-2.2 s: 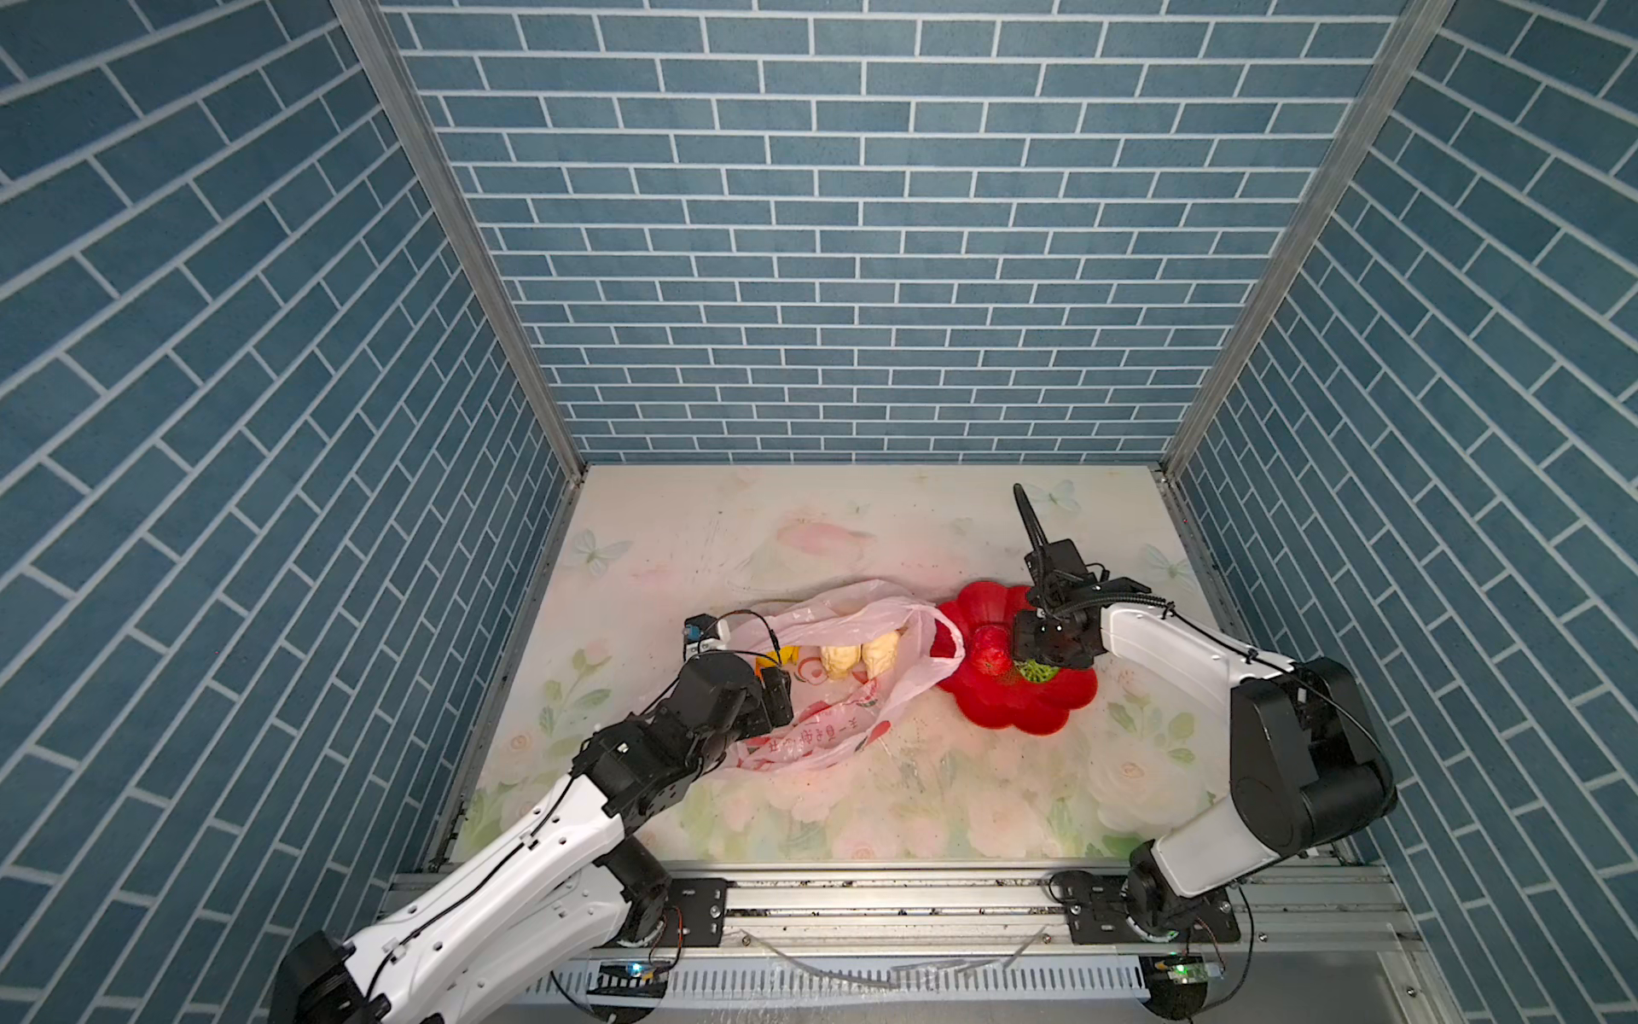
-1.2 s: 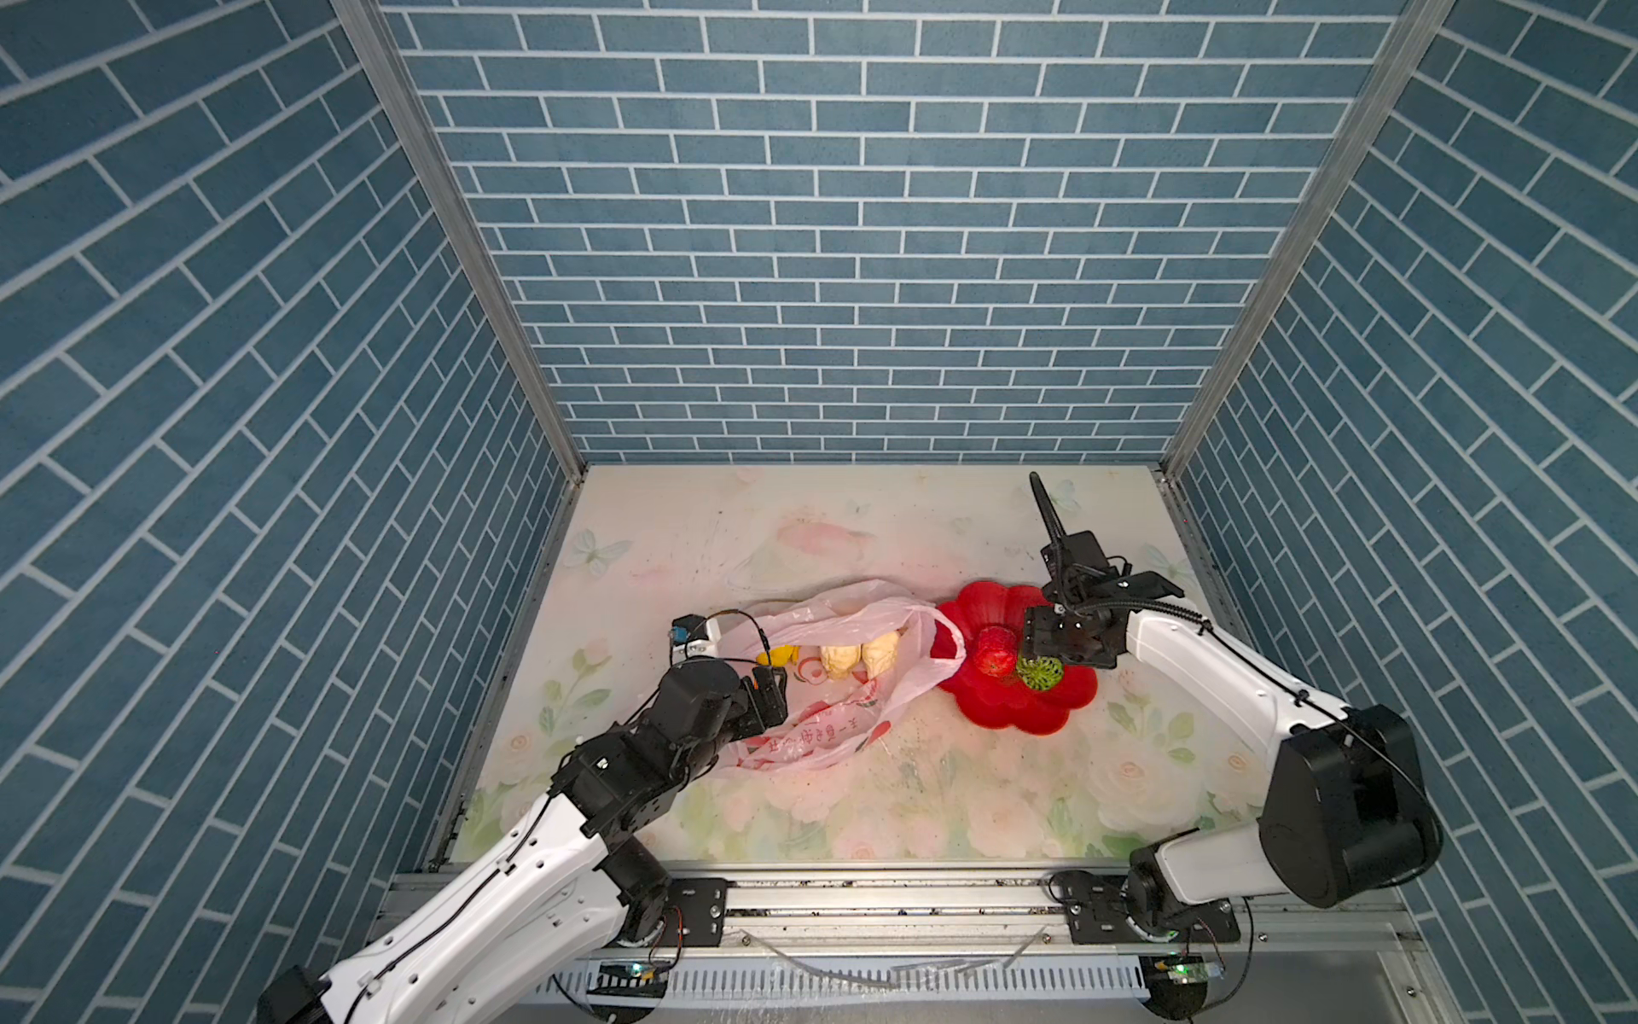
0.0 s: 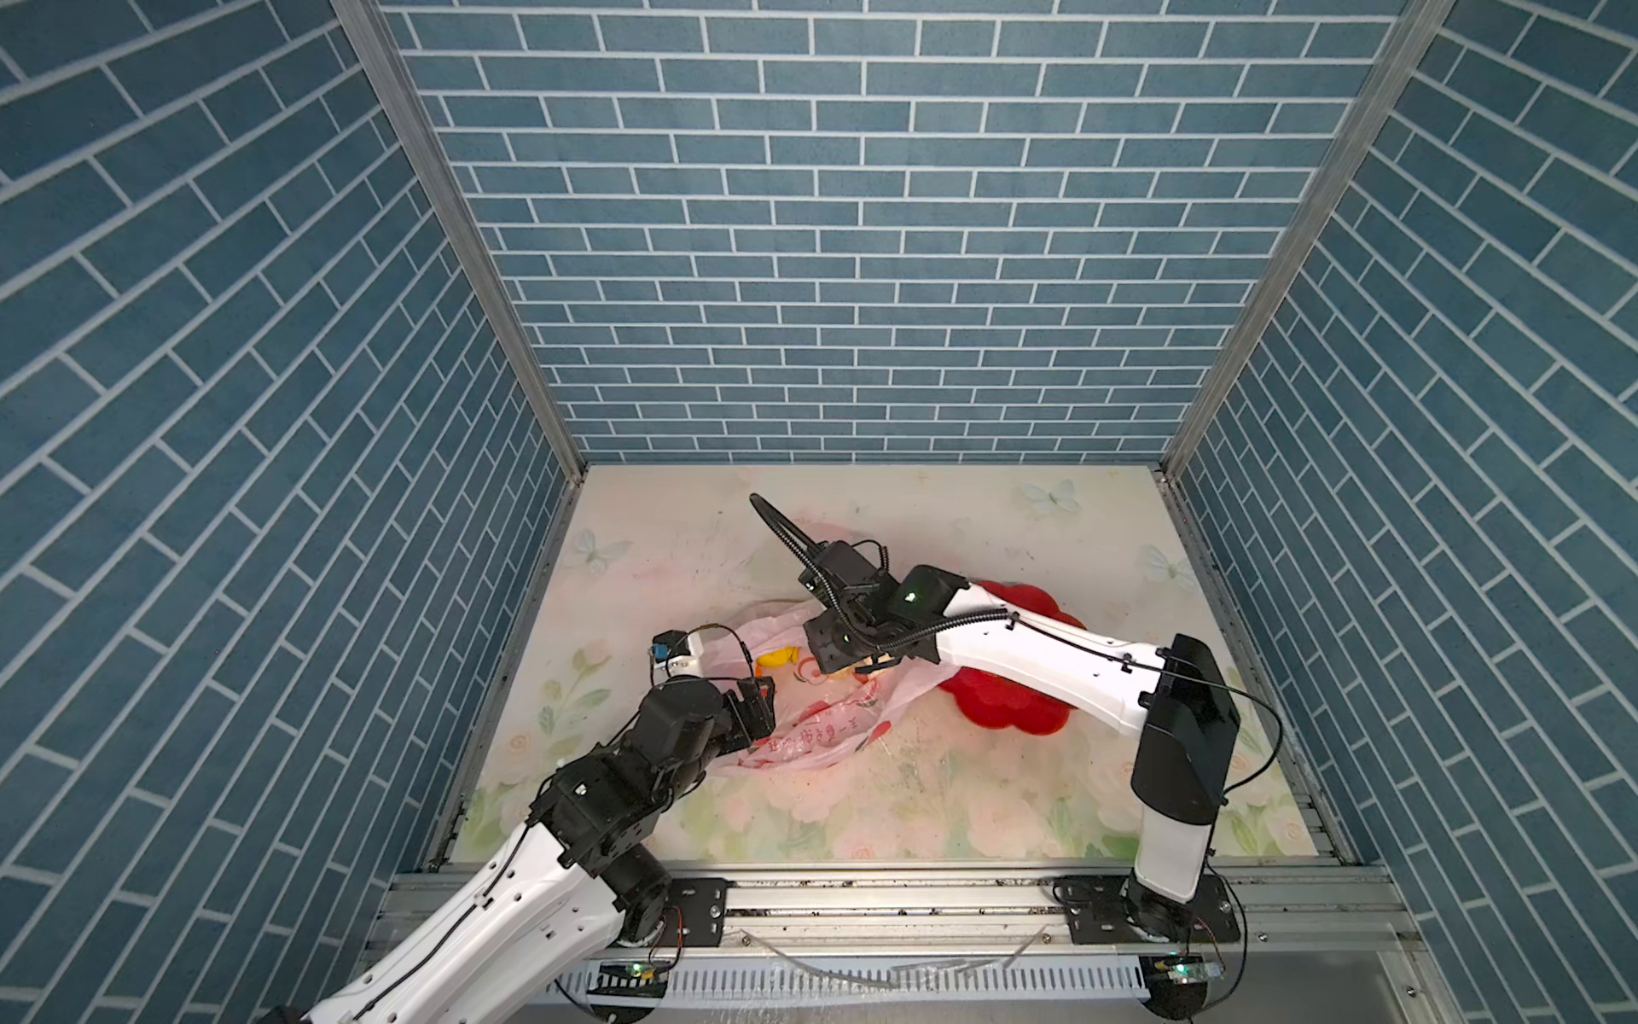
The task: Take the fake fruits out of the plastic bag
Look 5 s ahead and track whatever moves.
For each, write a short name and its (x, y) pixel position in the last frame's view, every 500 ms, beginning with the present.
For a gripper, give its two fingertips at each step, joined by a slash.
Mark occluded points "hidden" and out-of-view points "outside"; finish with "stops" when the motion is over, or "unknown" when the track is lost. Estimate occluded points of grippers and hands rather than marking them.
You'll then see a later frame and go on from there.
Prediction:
round beige fruit: (839, 658) hidden hidden (837, 658) (836, 658) (834, 658) (837, 671) (839, 681) (839, 668) (865, 617) (921, 566)
robot's right gripper: (812, 646)/(842, 634) (816, 672)/(855, 658) (821, 658)/(865, 645) (816, 650)/(860, 635) (812, 645)/(856, 632) (817, 643)/(853, 633) (818, 654)/(850, 644) (812, 678)/(844, 667) (813, 666)/(846, 655) (829, 622)/(864, 609) (970, 534)/(1010, 530)

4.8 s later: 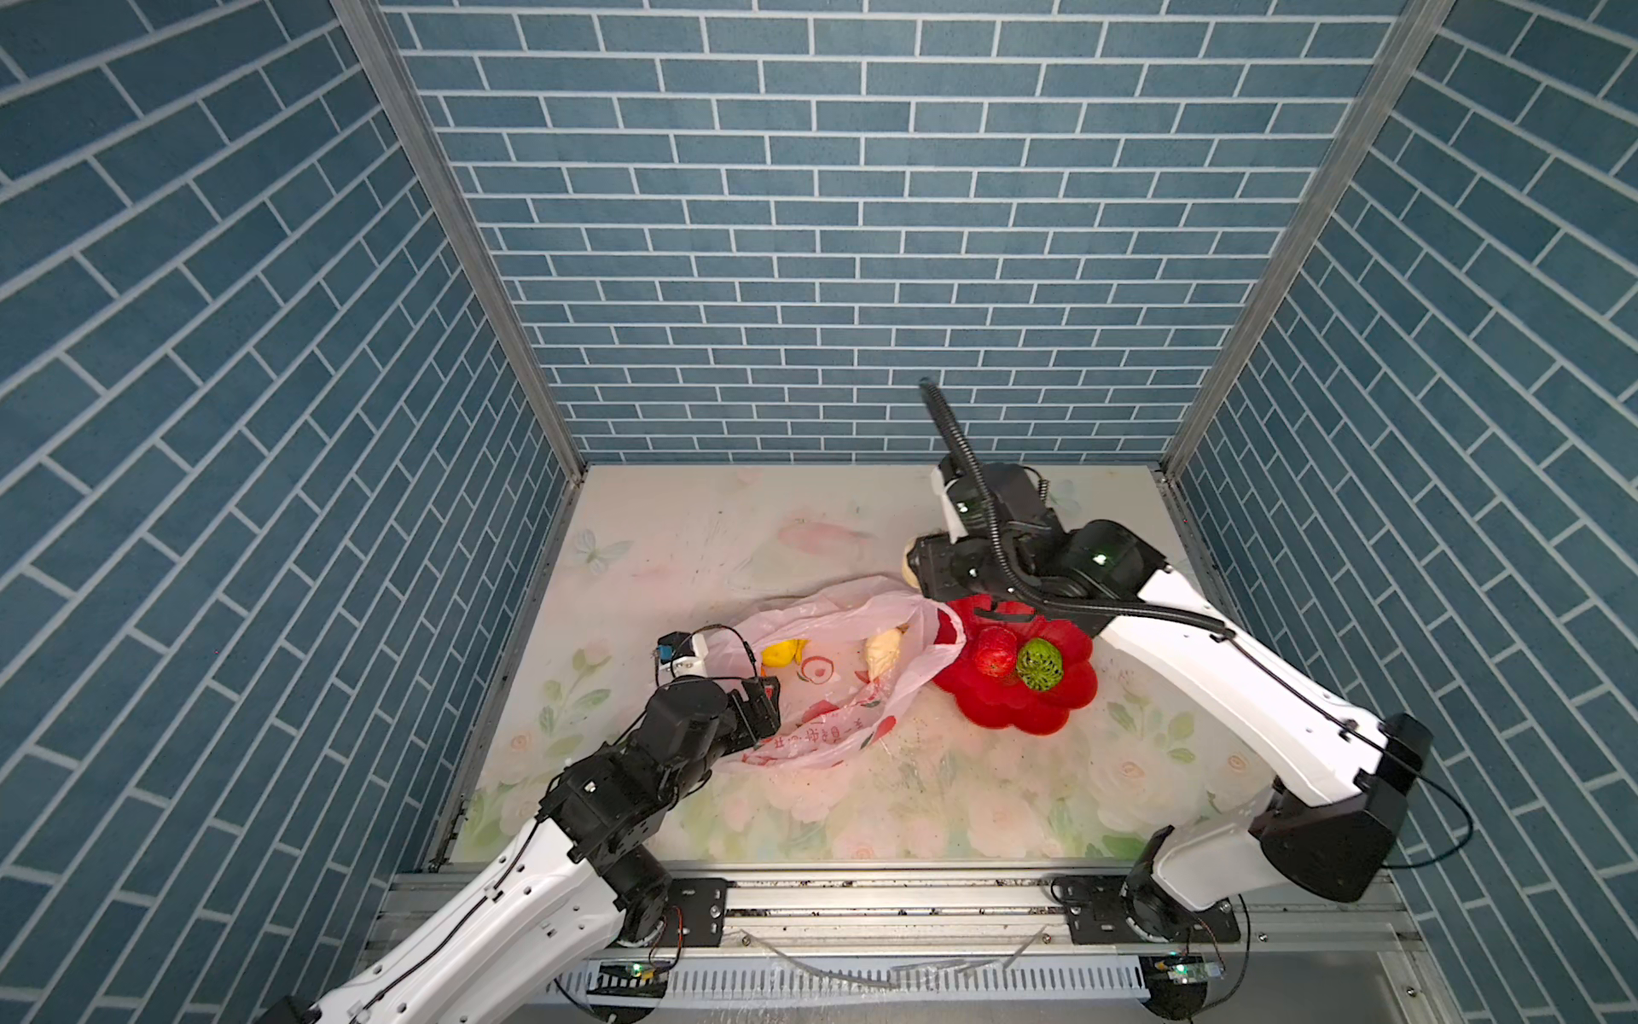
round beige fruit: (921, 566) hidden (1052, 609) (1034, 614) (1029, 625) (1028, 633) (1026, 634) (1024, 632) (1024, 632) hidden (1024, 630)
robot's right gripper: (910, 560)/(948, 552) (1038, 566)/(1078, 568) (1036, 587)/(1072, 591) (1017, 596)/(1051, 599) (1013, 607)/(1046, 609) (1012, 619)/(1045, 621) (1006, 621)/(1048, 625) (1018, 606)/(1059, 607) (915, 579)/(949, 566) (821, 646)/(845, 633) (833, 669)/(855, 657)

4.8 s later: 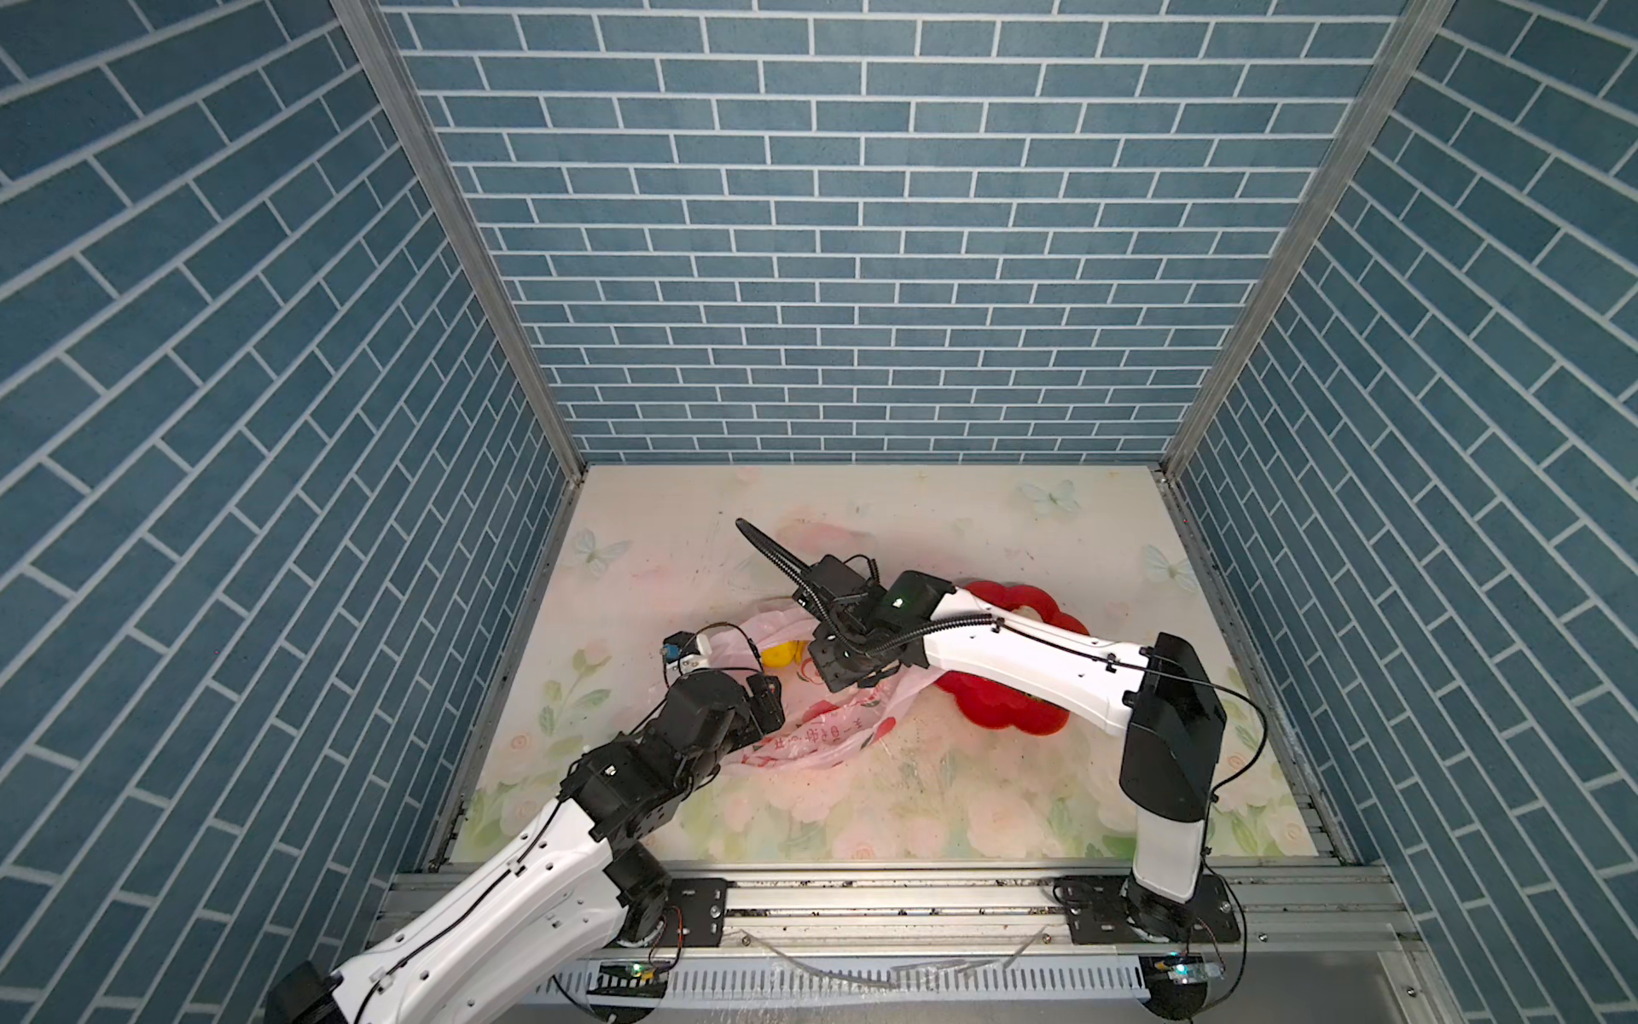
beige pear-shaped fruit: hidden hidden hidden (875, 655) (872, 655) (870, 655) (869, 656) (865, 662) (879, 670) (963, 640) hidden
robot's left gripper: (723, 706)/(778, 683) (746, 710)/(798, 688) (760, 715)/(811, 695) (762, 729)/(813, 711) (766, 731)/(818, 714) (767, 731)/(819, 715) (767, 725)/(819, 709) (776, 701)/(827, 684) (773, 680)/(825, 662) (771, 650)/(832, 636) (748, 653)/(817, 646)
robot's right gripper: (824, 667)/(847, 655) (857, 669)/(885, 656) (863, 652)/(905, 638) (853, 645)/(895, 633) (850, 645)/(892, 634) (849, 646)/(889, 637) (849, 643)/(882, 635) (837, 653)/(870, 643) (835, 663)/(869, 651) (904, 639)/(941, 630) (1014, 588)/(1053, 590)

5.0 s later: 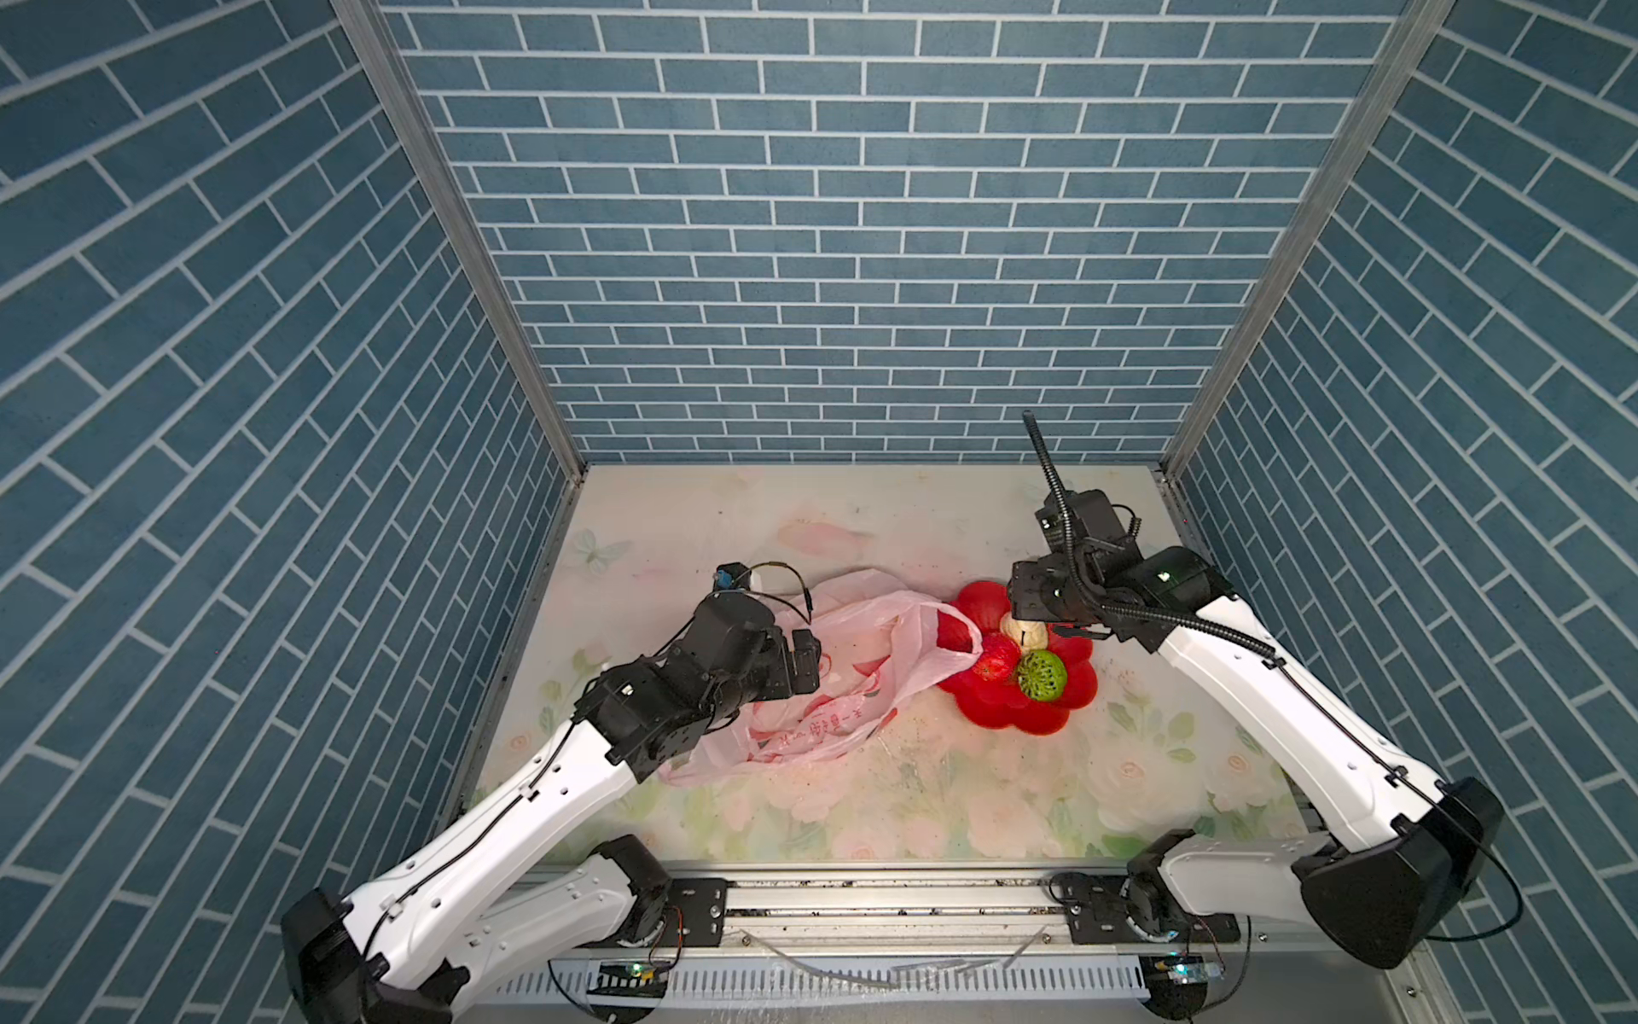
beige pear-shaped fruit: hidden (1019, 602) (994, 610) (984, 612) stops
robot's left gripper: (751, 655)/(819, 647) (715, 639)/(791, 653) (705, 647)/(778, 670) (711, 643)/(777, 671) (717, 646)/(757, 663) (725, 648)/(744, 656) (718, 640)/(731, 645) (717, 642)/(730, 647) (718, 645)/(731, 649) (722, 658)/(734, 661) (730, 659)/(742, 662)
robot's right gripper: (1010, 590)/(1050, 592) (999, 592)/(1035, 591) (972, 602)/(1005, 601) (960, 609)/(991, 608) (957, 612)/(988, 612) (949, 612)/(990, 613) (955, 571)/(1000, 569) (835, 637)/(861, 628) (781, 667)/(815, 665) (754, 645)/(793, 649) (751, 635)/(789, 644)

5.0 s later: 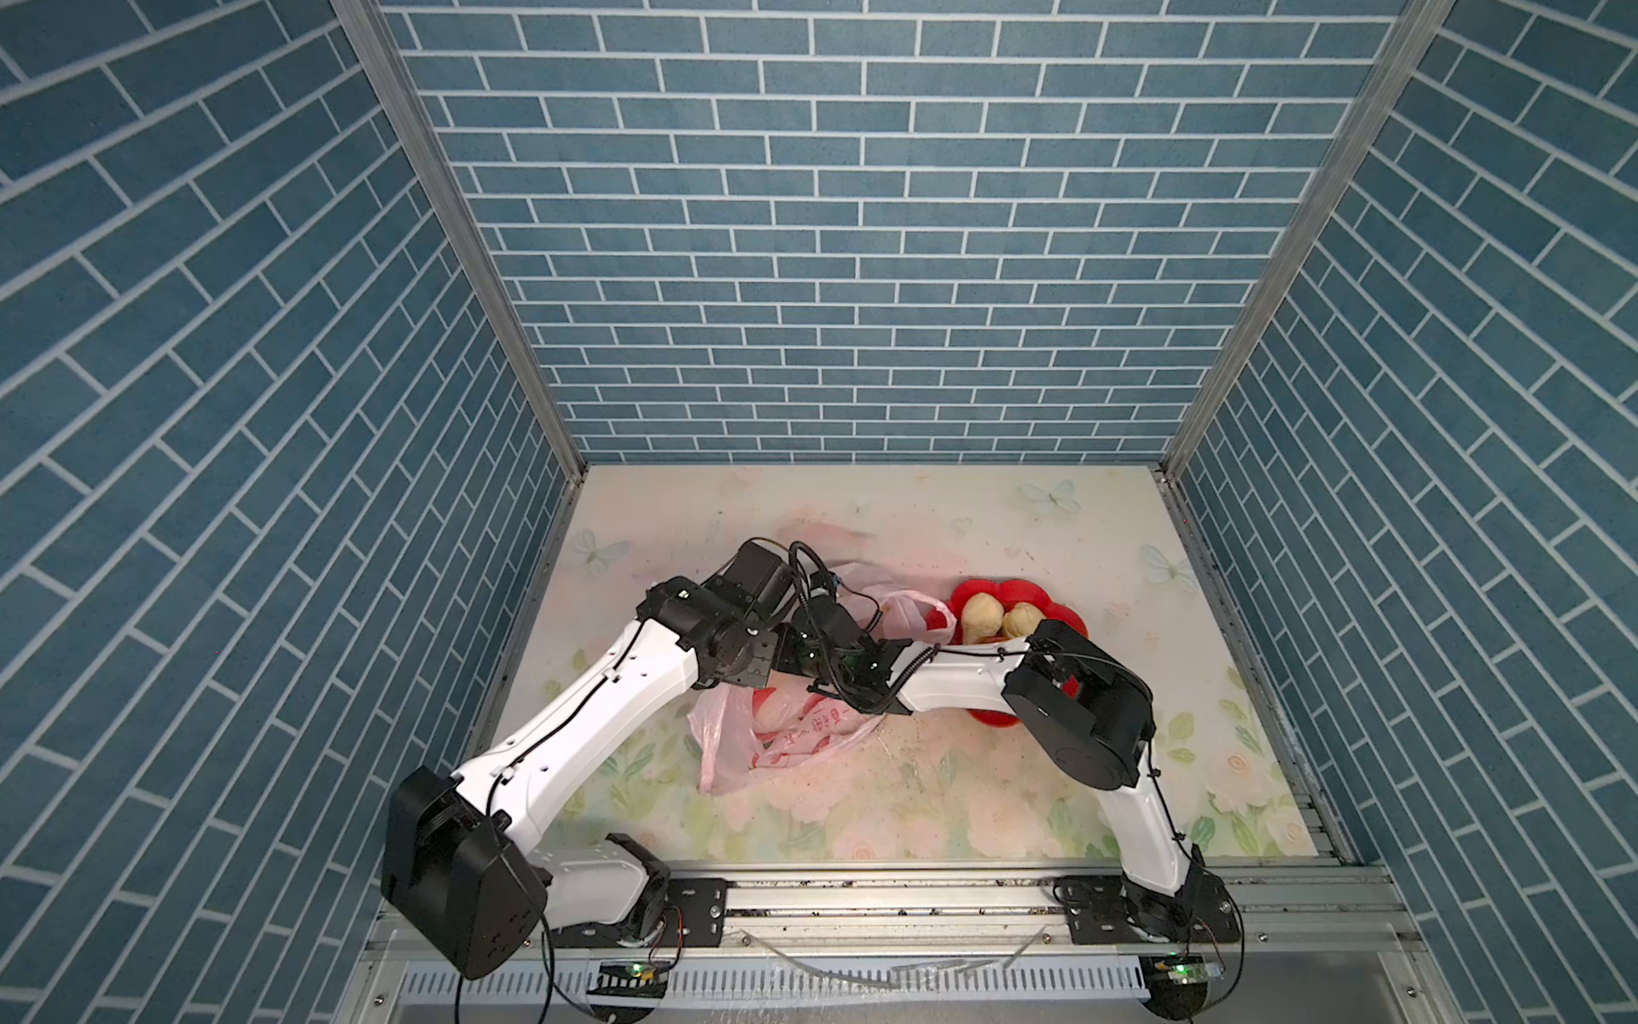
yellow lemon: hidden hidden hidden hidden hidden (777, 647) (783, 651) (800, 667) (844, 656) (943, 610) (1011, 596)
robot's right gripper: (751, 635)/(789, 644) (754, 632)/(788, 644) (752, 629)/(778, 639) (754, 630)/(775, 638) (754, 630)/(774, 638) (757, 627)/(776, 634) (775, 642)/(795, 648) (796, 661)/(816, 665) (840, 651)/(862, 651) (942, 609)/(966, 609) (1029, 586)/(1056, 588)

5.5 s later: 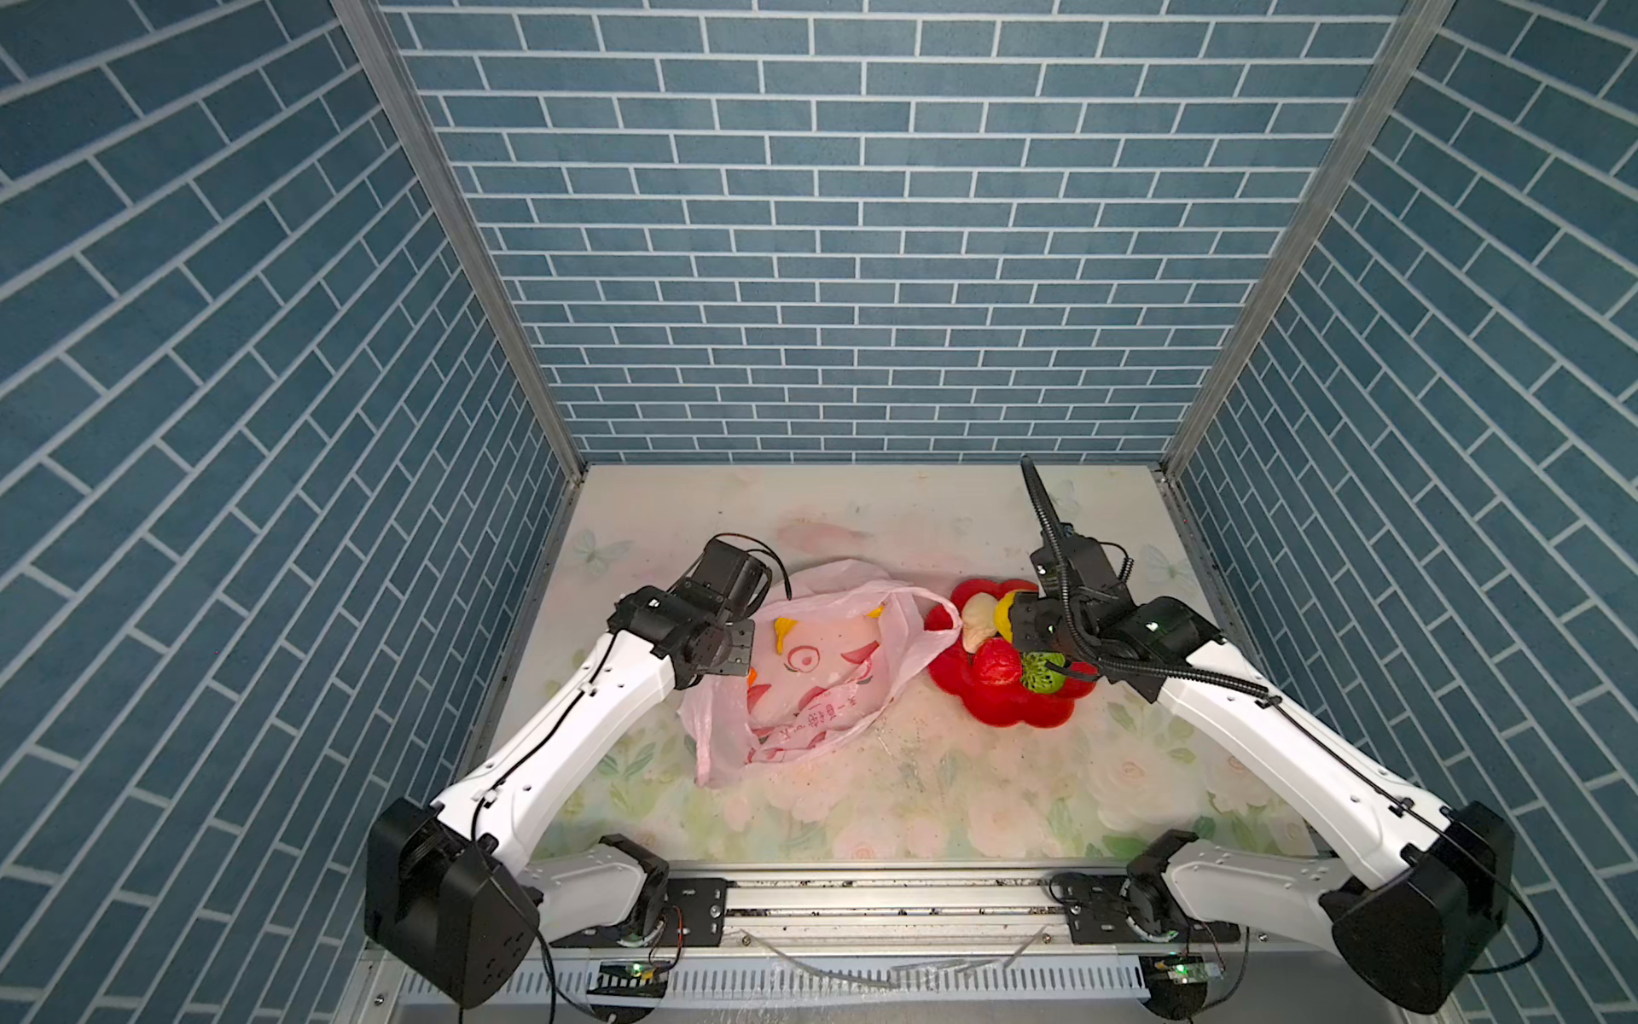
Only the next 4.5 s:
yellow lemon: (1019, 614) (985, 633) (969, 652) (963, 656) stops
robot's right gripper: (1012, 613)/(1039, 613) (978, 632)/(1002, 632) (962, 645)/(985, 646) (955, 649)/(978, 650) (949, 650)/(977, 652) (945, 650)/(980, 653) (966, 637)/(1003, 640) (982, 628)/(991, 628) (841, 663)/(842, 663) (775, 673)/(775, 673)

